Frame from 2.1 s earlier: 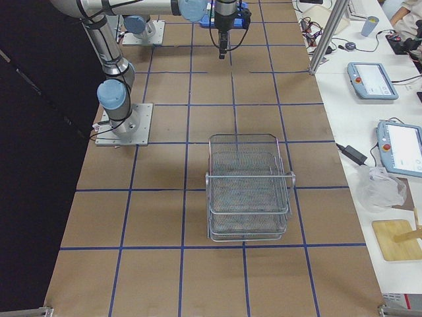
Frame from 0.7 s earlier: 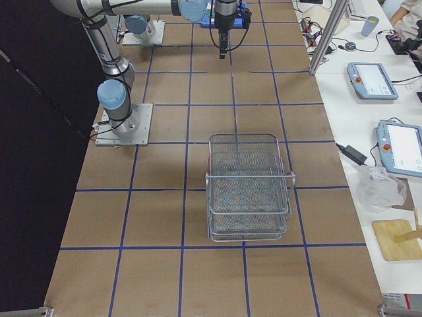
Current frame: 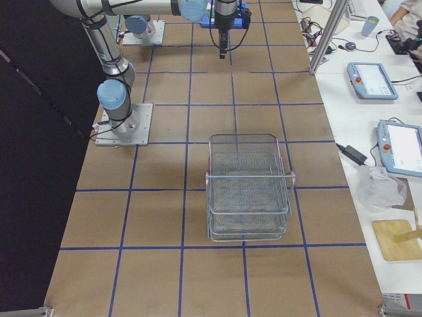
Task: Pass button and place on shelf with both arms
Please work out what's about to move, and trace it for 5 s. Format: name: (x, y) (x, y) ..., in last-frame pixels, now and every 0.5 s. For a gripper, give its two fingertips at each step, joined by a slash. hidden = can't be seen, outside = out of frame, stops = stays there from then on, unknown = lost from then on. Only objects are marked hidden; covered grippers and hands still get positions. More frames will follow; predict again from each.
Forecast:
robot's left gripper: outside outside outside outside outside outside (227, 4)/(240, 4) (228, 8)/(240, 8) (227, 13)/(239, 13) (227, 15)/(239, 15) (226, 16)/(238, 16)

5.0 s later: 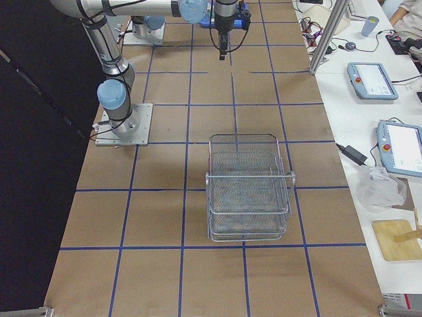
robot's left gripper: (226, 16)/(238, 16) (227, 17)/(237, 18) (228, 18)/(234, 19) (228, 16)/(233, 16) (232, 11)/(238, 11) (237, 12)/(243, 12) (233, 16)/(240, 16) (227, 23)/(235, 24) (223, 33)/(231, 33) (219, 36)/(227, 36) (217, 38)/(225, 38)
robot's right gripper: (221, 47)/(222, 60) (221, 47)/(222, 60) (221, 46)/(222, 60) (221, 47)/(222, 60) (221, 46)/(222, 60) (221, 46)/(221, 59) (220, 44)/(220, 58) (219, 38)/(222, 53) (211, 37)/(223, 49) (207, 40)/(224, 47) (207, 40)/(226, 43)

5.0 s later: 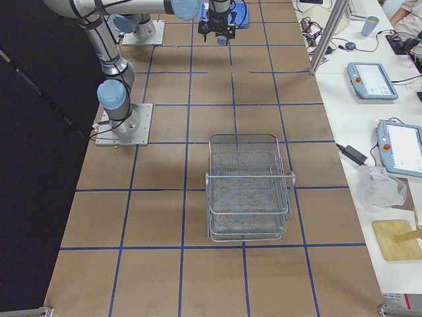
red and blue push button: (222, 39) (220, 39) (219, 39) (218, 39) (217, 39) (217, 38) (219, 44) (226, 71) (233, 98) (235, 119) (235, 138)
robot's left gripper: (217, 38)/(225, 38) (215, 39)/(223, 40) (215, 38)/(223, 39) (214, 38)/(223, 38) (214, 38)/(222, 38) (214, 35)/(223, 35) (211, 31)/(228, 31) (222, 26)/(239, 24) (225, 10)/(240, 11) outside outside
robot's right gripper: (207, 40)/(226, 44) (207, 41)/(226, 44) (208, 42)/(227, 46) (207, 41)/(226, 44) (212, 42)/(221, 44) (212, 42)/(221, 43) (212, 42)/(221, 43) (216, 56)/(224, 57) (227, 94)/(237, 96) (232, 143)/(242, 143) (227, 154)/(241, 156)

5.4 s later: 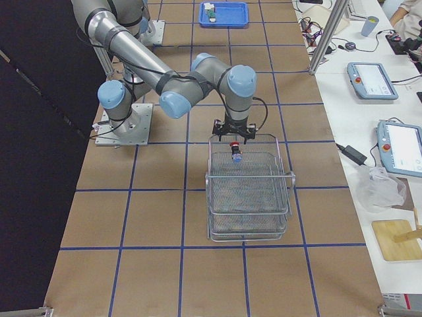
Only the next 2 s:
robot's right gripper: (221, 139)/(243, 142) (222, 87)/(242, 92) (218, 49)/(235, 56) (220, 42)/(229, 54) (223, 44)/(226, 57)

